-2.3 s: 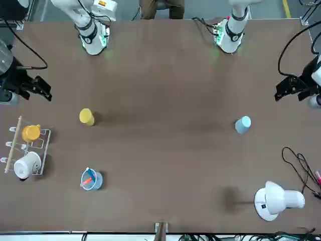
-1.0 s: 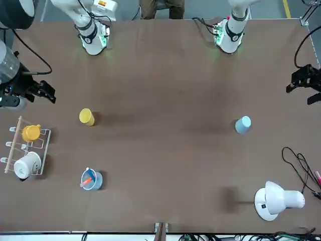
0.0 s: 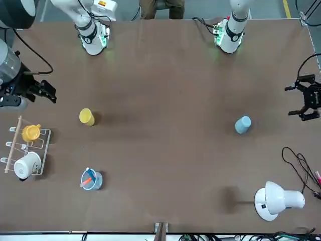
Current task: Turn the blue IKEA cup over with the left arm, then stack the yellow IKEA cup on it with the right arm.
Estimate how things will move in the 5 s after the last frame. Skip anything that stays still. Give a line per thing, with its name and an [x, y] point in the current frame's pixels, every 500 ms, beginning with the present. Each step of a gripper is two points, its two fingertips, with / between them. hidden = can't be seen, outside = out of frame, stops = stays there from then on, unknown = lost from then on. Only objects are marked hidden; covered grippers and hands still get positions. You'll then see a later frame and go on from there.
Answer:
left gripper: [55, 103]/[56, 98] [56, 103]/[57, 98] [56, 103]/[57, 98] [56, 103]/[57, 98] [56, 103]/[57, 98] [56, 103]/[57, 98] [56, 103]/[57, 98] [57, 103]/[58, 99] [59, 104]/[60, 99] [60, 105]/[62, 100] [62, 105]/[64, 101]
right gripper: [285, 89]/[288, 114] [275, 93]/[276, 116] [262, 103]/[264, 125] [256, 107]/[257, 128] [252, 112]/[253, 131] [247, 115]/[248, 134] [243, 117]/[244, 136] [240, 119]/[242, 137] [240, 120]/[241, 137] [240, 122]/[242, 138] [240, 124]/[242, 139]

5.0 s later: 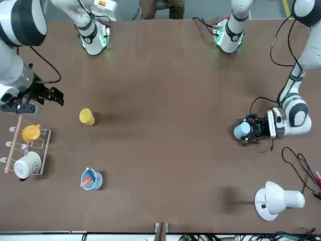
light blue plastic cup: [242, 131] [251, 136] [238, 132] [226, 128] [212, 121] [203, 117] [197, 115] [192, 115] [190, 115] [188, 115] [186, 115]
left gripper: [62, 105]/[64, 101] [66, 102]/[67, 98] [71, 109]/[72, 105] [75, 115]/[77, 111] [80, 117]/[81, 112] [82, 117]/[84, 113] [83, 116]/[85, 112] [84, 116]/[86, 112] [83, 118]/[85, 113] [81, 120]/[84, 115] [81, 121]/[83, 116]
right gripper: [240, 124]/[242, 139] [249, 127]/[251, 144] [236, 123]/[239, 141] [224, 119]/[226, 138] [208, 117]/[215, 131] [199, 114]/[206, 127] [196, 110]/[197, 125] [192, 108]/[190, 124] [190, 108]/[188, 124] [187, 108]/[186, 124] [186, 108]/[184, 124]

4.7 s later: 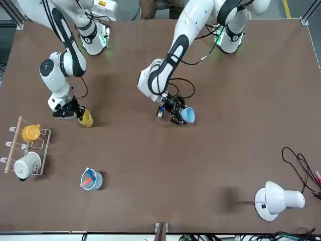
light blue plastic cup: [187, 115] [186, 116] [183, 115] [178, 112] [176, 112] [176, 112] stops
yellow plastic cup: [86, 118] [86, 119] [89, 119] [95, 115] [97, 113] [97, 113] [96, 112] [96, 112] [102, 111] [120, 109] [126, 113]
left gripper: [81, 120]/[83, 116] [81, 121]/[83, 117] [84, 121]/[86, 117] [91, 117]/[92, 113] [93, 115]/[94, 111] [92, 114]/[94, 111] [92, 113]/[93, 110] [92, 113]/[93, 110] [97, 113]/[98, 109] [115, 110]/[117, 107] [121, 114]/[123, 110]
right gripper: [187, 107]/[185, 124] [186, 108]/[184, 124] [183, 107]/[181, 123] [179, 105]/[176, 121] [177, 105]/[174, 120] [177, 105]/[173, 120] [177, 105]/[172, 120] [177, 105]/[171, 120] [176, 105]/[169, 120] [176, 99]/[169, 114] [184, 92]/[177, 105]

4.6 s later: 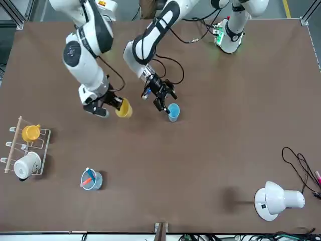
yellow plastic cup: [124, 108] [126, 114] [128, 119] [133, 118] [153, 109] [167, 107] [173, 107] [174, 107] [175, 107] [174, 110] [173, 112]
left gripper: [119, 110]/[121, 106] [121, 115]/[123, 111] [123, 120]/[125, 116] [129, 118]/[131, 115] [149, 110]/[151, 106] [163, 106]/[166, 104] [170, 105]/[172, 103] [172, 105]/[174, 103] [172, 105]/[175, 103] [172, 106]/[175, 104] [170, 109]/[174, 107]
right gripper: [176, 98]/[169, 112] [186, 90]/[179, 103] [197, 82]/[190, 93] [218, 87]/[215, 97] [247, 94]/[248, 103] [253, 95]/[274, 107] [267, 102]/[290, 110] [279, 107]/[303, 109] [284, 108]/[307, 109] [277, 109]/[300, 109] [272, 111]/[295, 109]

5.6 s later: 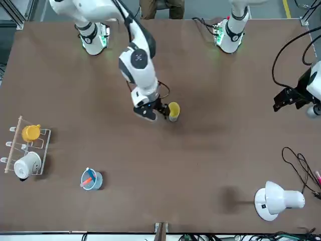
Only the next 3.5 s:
left gripper: [166, 118]/[169, 113] [137, 127]/[140, 122] [105, 127]/[108, 122] [59, 111]/[60, 106] [32, 103]/[34, 99] stops

